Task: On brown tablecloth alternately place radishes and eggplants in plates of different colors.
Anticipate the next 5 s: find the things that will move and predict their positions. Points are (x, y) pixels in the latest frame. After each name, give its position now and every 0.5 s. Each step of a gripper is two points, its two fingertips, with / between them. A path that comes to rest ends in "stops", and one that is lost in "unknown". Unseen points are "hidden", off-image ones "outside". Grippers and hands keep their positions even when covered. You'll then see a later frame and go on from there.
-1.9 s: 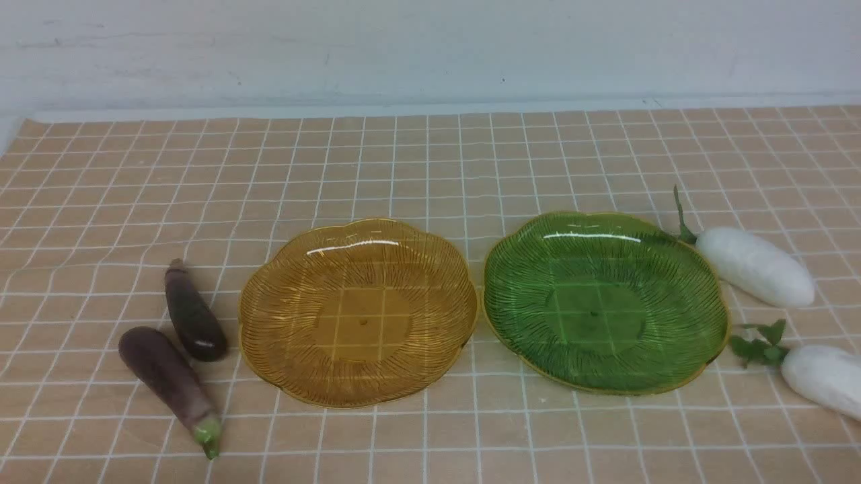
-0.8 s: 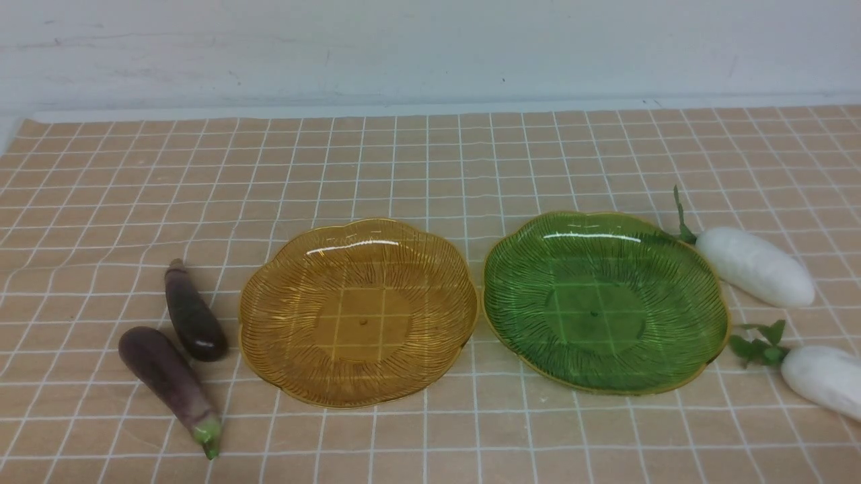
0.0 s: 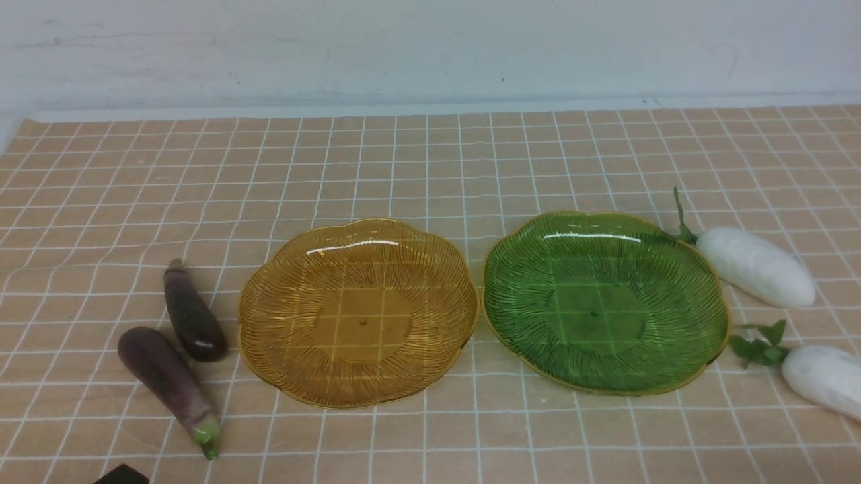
large purple eggplant with green stem: (168, 384) (168, 384) (171, 384) (198, 375) (280, 346) (362, 318) (410, 305) (389, 313) (401, 309) (393, 312) (400, 311)
small dark eggplant: (194, 316) (194, 316) (194, 316) (194, 316) (194, 316) (194, 316) (194, 316) (184, 317) (291, 312) (327, 309) (334, 312)
robot's left gripper: (124, 482)/(124, 482) (152, 475)/(152, 474) (150, 412)/(202, 389) (167, 424)/(191, 415) (266, 318)/(293, 307) (160, 279)/(211, 258) (185, 321)/(210, 310) (309, 286)/(336, 282) (316, 297)/(369, 294) (314, 289)/(368, 288) (314, 290)/(368, 290)
robot's right gripper: outside outside outside outside outside outside outside outside outside (836, 396)/outside (828, 415)/outside

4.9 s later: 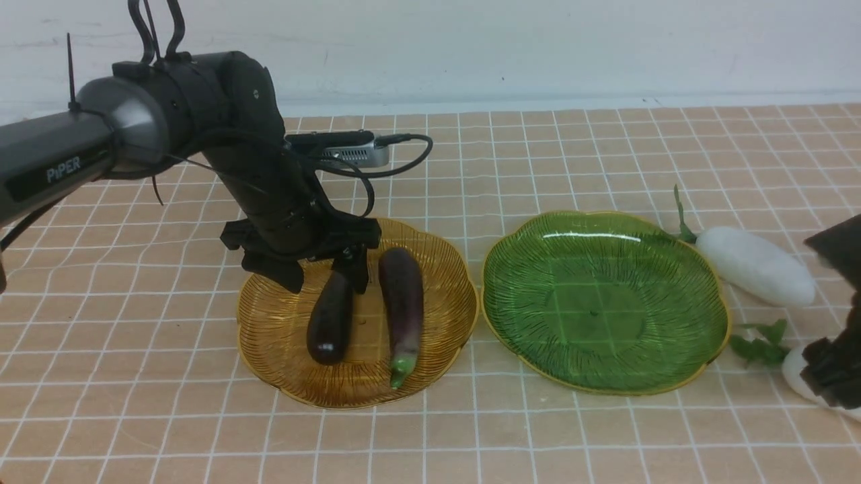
white radish with green leaves: (830, 379) (823, 297) (764, 270) (671, 280) (615, 286) stops
white radish with green leaves: (752, 263) (752, 263) (752, 263) (752, 263) (749, 262) (726, 197) (629, 229) (567, 290) (556, 309) stops
robot's left gripper: (314, 289)/(368, 289) (313, 293)/(367, 293) (312, 294)/(367, 294) (312, 294)/(367, 294) (312, 294)/(367, 294) (317, 272)/(371, 271) (317, 271)/(371, 271) (317, 271)/(371, 271) (318, 273)/(369, 273) (341, 276)/(343, 276) (340, 280)/(340, 280)
robot's right gripper: (828, 418)/outside (765, 287)/(821, 278) (584, 296)/(634, 287) (725, 272)/(778, 257) (753, 287)/(796, 268) (606, 231)/(650, 230) (554, 315)/(608, 298) (621, 261)/(638, 255) (832, 258)/(833, 258) outside outside

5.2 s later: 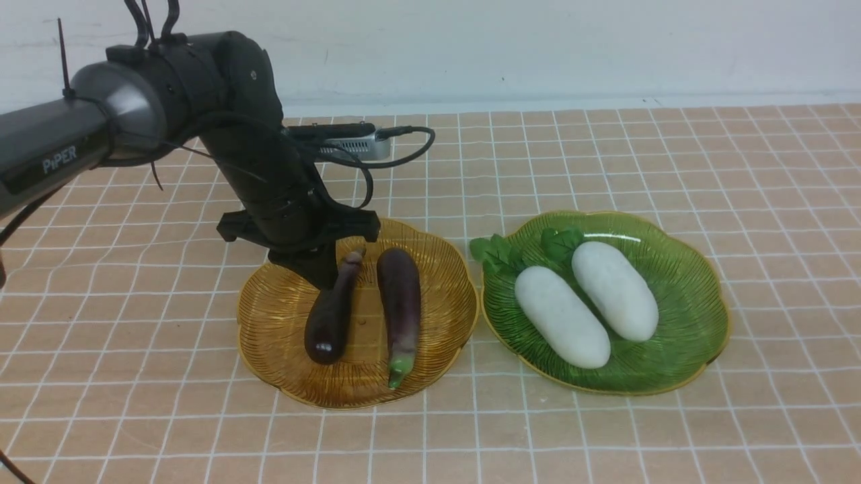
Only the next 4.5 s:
robot's left gripper: (338, 285)/(338, 285) (334, 278)/(334, 278) (238, 188)/(239, 188) (147, 341)/(147, 341) (146, 393)/(146, 393) (81, 414)/(81, 414) outside stops

